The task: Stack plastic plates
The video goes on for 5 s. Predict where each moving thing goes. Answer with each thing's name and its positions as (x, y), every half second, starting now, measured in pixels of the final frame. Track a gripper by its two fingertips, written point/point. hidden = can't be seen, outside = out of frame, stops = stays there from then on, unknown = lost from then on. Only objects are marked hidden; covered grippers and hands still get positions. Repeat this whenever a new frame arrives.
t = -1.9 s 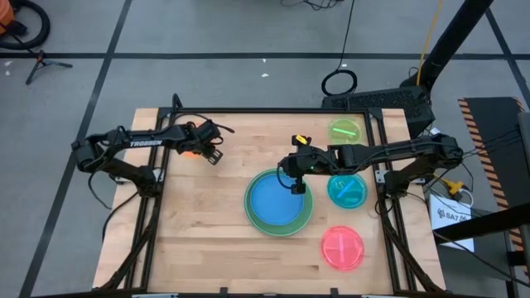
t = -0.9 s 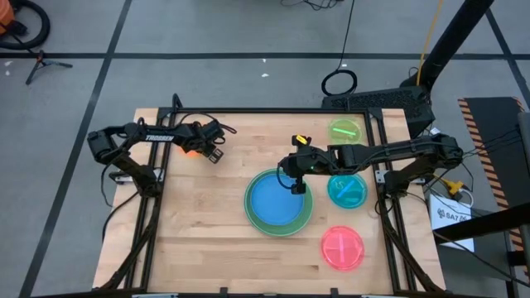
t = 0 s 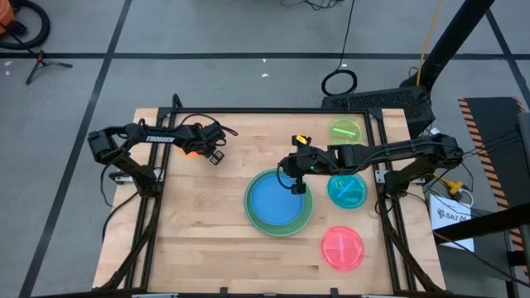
robot's left gripper: (207, 147)/(210, 149) (207, 147)/(209, 149) (207, 149)/(208, 151) (208, 154)/(209, 155) (217, 155)/(218, 157) (212, 158)/(212, 158) (208, 155)/(209, 159) stops

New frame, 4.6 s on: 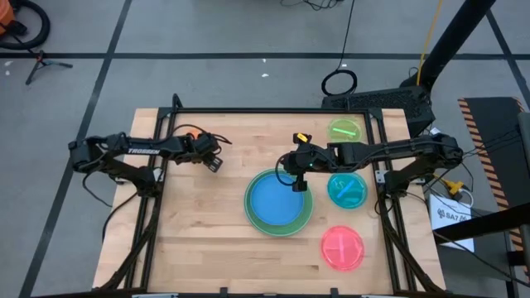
orange translucent plate: (197, 144) (197, 144) (198, 145) (198, 145) (199, 146) (205, 148) (218, 151) (253, 165) (264, 179) (273, 194) (277, 201)
robot's left gripper: (207, 152)/(212, 156) (207, 153)/(212, 157) (209, 155)/(212, 157) (210, 157)/(211, 157) (210, 159)/(210, 159) (216, 159)/(216, 159) (222, 162)/(222, 162) (246, 180)/(246, 180) (266, 205)/(266, 205) (269, 206)/(268, 208) (268, 198)/(267, 201)
robot's right gripper: (281, 161)/(281, 161) (281, 161)/(281, 161) (281, 161)/(281, 161) (281, 161)/(281, 161) (281, 161)/(281, 161) (282, 162)/(282, 162) (287, 164)/(287, 164) (308, 180)/(308, 180) (313, 202)/(313, 202) (311, 206)/(311, 205) (309, 200)/(309, 200)

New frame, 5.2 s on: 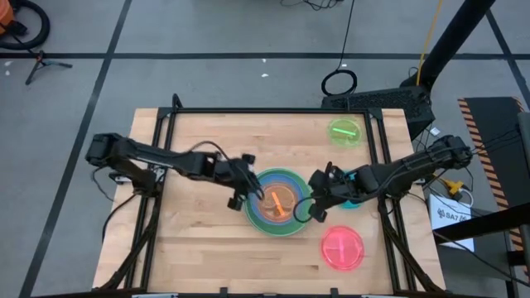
robot's left gripper: (261, 186)/(260, 189) (236, 162)/(236, 165) (218, 163)/(217, 166) stops
robot's right gripper: (311, 194)/(311, 194) (327, 190)/(327, 190) (323, 173)/(323, 173) (321, 173)/(325, 170) (331, 187)/(338, 184) (334, 196)/(341, 192) (333, 193)/(339, 189) (325, 195)/(331, 191) (326, 196)/(333, 193) (327, 194)/(330, 192) (328, 191)/(328, 191)

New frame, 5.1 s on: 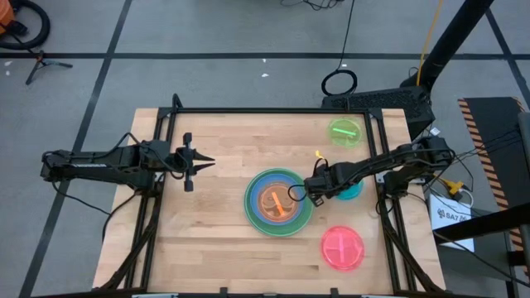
teal translucent plate: (344, 183) (323, 155) (285, 168) (277, 182) (279, 191) (277, 202) stops
robot's right gripper: (329, 189)/(329, 189) (317, 169)/(317, 169) (283, 185)/(283, 185) (284, 200)/(284, 200) (285, 208)/(285, 207) (285, 209)/(285, 206) (283, 203)/(284, 198) (274, 177)/(276, 172) (300, 139)/(304, 137) (317, 130)/(322, 128) (319, 132)/(324, 130)

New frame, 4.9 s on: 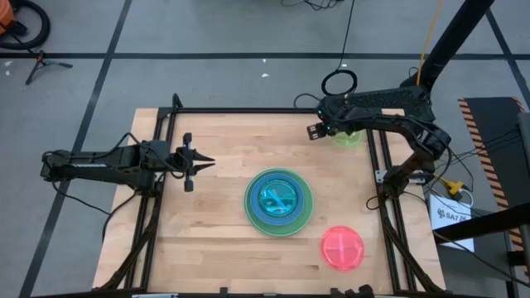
lime green translucent plate: (347, 132) (349, 132) (349, 132) (349, 132) (346, 130) (327, 132) (308, 134) (280, 162) (275, 188) (276, 194) (276, 196)
robot's right gripper: (319, 130)/(324, 129) (319, 136)/(324, 134) (326, 132)/(332, 130) (326, 134)/(332, 132) (327, 134)/(328, 134) (323, 133)/(323, 133) (305, 142)/(305, 142) (281, 168)/(281, 168) (278, 204)/(278, 204) (280, 212)/(281, 206) (307, 222)/(309, 215)

